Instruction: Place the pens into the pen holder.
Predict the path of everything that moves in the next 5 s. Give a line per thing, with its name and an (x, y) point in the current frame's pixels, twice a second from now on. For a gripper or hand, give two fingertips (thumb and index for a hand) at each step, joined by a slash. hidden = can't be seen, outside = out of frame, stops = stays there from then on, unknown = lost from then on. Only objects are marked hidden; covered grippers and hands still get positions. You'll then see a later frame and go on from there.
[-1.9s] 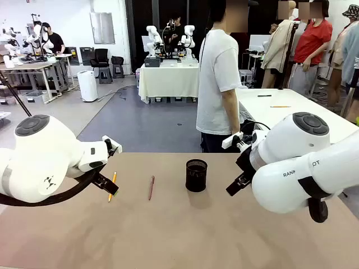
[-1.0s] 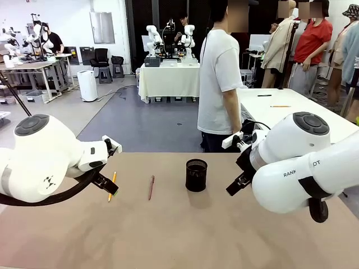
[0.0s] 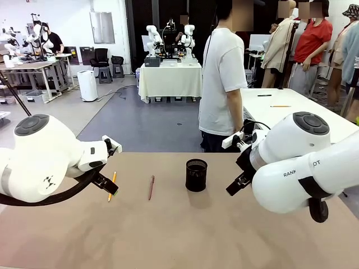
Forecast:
robot's left gripper: (114, 193)/(96, 182) (114, 193)/(96, 182) (116, 193)/(98, 182) (126, 187)/(112, 172) (122, 178)/(113, 161) (118, 176)/(110, 159) (119, 178)/(112, 160) (110, 183)/(105, 169) (87, 151)/(84, 138) (61, 129)/(57, 113) (50, 117)/(46, 103)
robot's right gripper: (246, 180)/(229, 193) (246, 180)/(229, 193) (246, 180)/(228, 193) (236, 179)/(219, 190) (242, 158)/(228, 166) (253, 155)/(242, 163) (250, 156)/(238, 164) (254, 153)/(244, 162) (266, 138)/(260, 147) (292, 110)/(288, 119) (310, 104)/(309, 114)

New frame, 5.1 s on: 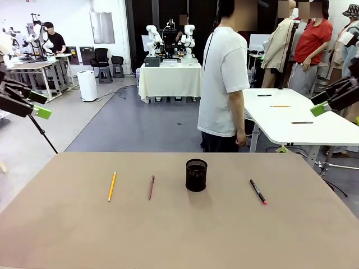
black marker with red end: (265, 95) (265, 95) (265, 95) (265, 95) (265, 95) (265, 95) (265, 95) (265, 95) (264, 91) (263, 86) (263, 87)
hand on the left: (247, 141)/(244, 145) (247, 141)/(244, 145) (248, 141)/(245, 145) (248, 142)/(245, 145) (248, 142)/(246, 145) (248, 142)/(245, 146) (244, 143)/(241, 147) (240, 144)/(238, 147) (242, 140)/(239, 144) (249, 127)/(247, 130) (257, 107)/(256, 110)
hand on the right: outside outside outside outside outside outside (257, 91)/(262, 92) (259, 94)/(265, 94) (261, 91)/(266, 92) (263, 86)/(267, 86) (263, 87)/(267, 88)
robot's left gripper: (49, 115)/(46, 101) (54, 100)/(49, 87) (55, 107)/(52, 95) (53, 104)/(49, 92) stops
robot's right gripper: (312, 104)/(311, 113) (316, 108)/(316, 116) (317, 108)/(317, 117) (317, 108)/(317, 117) (317, 108)/(317, 117) (317, 108)/(317, 117) (296, 119)/(294, 125) (279, 150)/(267, 157) (288, 170)/(274, 180) (283, 174)/(266, 182) (272, 183)/(254, 189)

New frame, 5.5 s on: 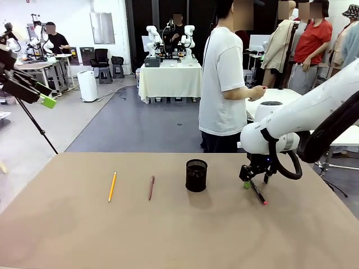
black marker with red end: (258, 192) (258, 192) (262, 192) (255, 171) (227, 125) (208, 98) (208, 100) (202, 124) (197, 141) (197, 149) (198, 155)
yellow pencil: hidden hidden (277, 95) (268, 85) hidden hidden hidden hidden (250, 85) (248, 85) (247, 85)
hand on the left: (265, 87)/(266, 90) (264, 98)/(265, 103) (267, 97)/(269, 100) (266, 88)/(268, 91) (260, 90)/(261, 93) (259, 93)/(259, 96) outside outside (252, 82)/(255, 86) stops
hand on the right: (263, 87)/(266, 89) (269, 99)/(273, 101) (273, 95)/(277, 96) (264, 85)/(267, 86) outside outside (303, 122)/(308, 122) outside outside outside outside
robot's right gripper: (265, 184)/(246, 188) (260, 184)/(248, 187) (257, 186)/(254, 187) (249, 165)/(247, 165) (219, 113)/(218, 113) (205, 89)/(204, 90) (205, 90)/(204, 91) (199, 113)/(199, 114) (194, 130)/(194, 131) (194, 139)/(194, 140) (195, 141)/(195, 143)

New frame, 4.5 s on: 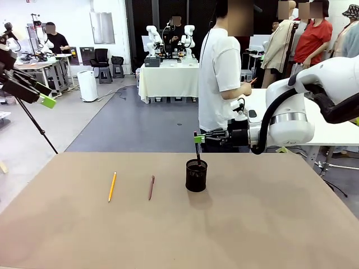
black marker with red end: (197, 149) (198, 155) (195, 174) stops
yellow pencil: (248, 85) (247, 85) (245, 88) (236, 93) (216, 104) (193, 125) (192, 158) (192, 169) (192, 171) stops
black marker with red end: hidden hidden hidden (239, 94) (228, 107) (233, 114) (244, 119) (228, 120) (208, 121) (197, 133) (196, 154)
maroon pen: hidden hidden hidden hidden hidden (238, 115) (247, 119) (234, 120) (223, 123) (222, 127) (220, 127)
hand on the left: (250, 84)/(252, 88) (251, 83)/(253, 86) (251, 86)/(253, 90) (241, 91)/(244, 94) (218, 99)/(220, 103) (190, 115)/(191, 121) (192, 150)/(190, 155) (210, 116)/(210, 127) (207, 112)/(209, 117) (197, 115)/(199, 120) (204, 116)/(205, 123)
hand on the right: outside outside outside (242, 90)/(245, 92) (231, 103)/(235, 105) (234, 109)/(231, 116) (246, 114)/(239, 122) (229, 116)/(222, 123) (216, 116)/(216, 125) (215, 120)/(217, 129) (215, 121)/(215, 128)
robot's right gripper: (194, 139)/(194, 140) (195, 141)/(195, 143) (198, 139)/(196, 145) (206, 127)/(203, 138) (224, 118)/(225, 125) (245, 103)/(249, 110) (266, 101)/(273, 106) (281, 95)/(287, 102) stops

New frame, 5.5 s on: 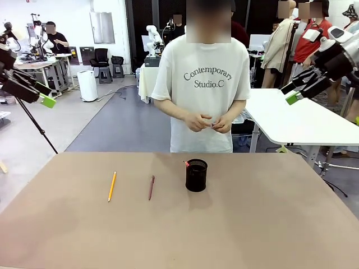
maroon pen: (219, 127) (210, 128) (191, 136) (194, 167) (194, 174) stops
hand on the left: (211, 117)/(211, 126) (204, 121)/(205, 126) (182, 123)/(183, 128) (187, 142)/(182, 144) (191, 130)/(189, 135) (174, 146)/(171, 150) outside outside outside outside outside
hand on the right: (214, 123)/(213, 128) (214, 126)/(210, 131) (220, 130)/(217, 136) (222, 134)/(219, 139) (226, 139)/(224, 144) (232, 149)/(234, 153) outside outside outside outside outside
robot's left gripper: (53, 104)/(50, 92) (55, 109)/(46, 97) (78, 130)/(59, 120) (84, 135)/(65, 125) (82, 137)/(59, 128) (93, 150)/(69, 149) (109, 165)/(86, 164) (115, 168)/(92, 168) (117, 173)/(95, 171) (124, 174)/(104, 172) (124, 175)/(104, 173)

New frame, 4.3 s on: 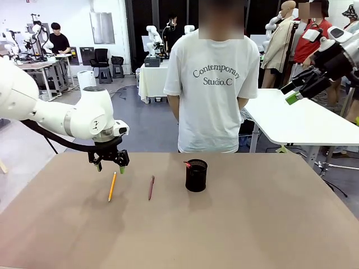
yellow pencil: (112, 187) (112, 187) (112, 187) (112, 187) (112, 187) (113, 187) (114, 187) (125, 179) (140, 167) (149, 156) (153, 152)
robot's left gripper: (121, 173)/(101, 171) (126, 176)/(106, 174) (123, 172)/(103, 171) (124, 174)/(104, 174) (122, 177)/(104, 177) (119, 177)/(110, 177) (116, 178)/(114, 178) (127, 174)/(125, 174) (144, 156)/(142, 157) (159, 135)/(158, 136) (159, 138)/(158, 138)

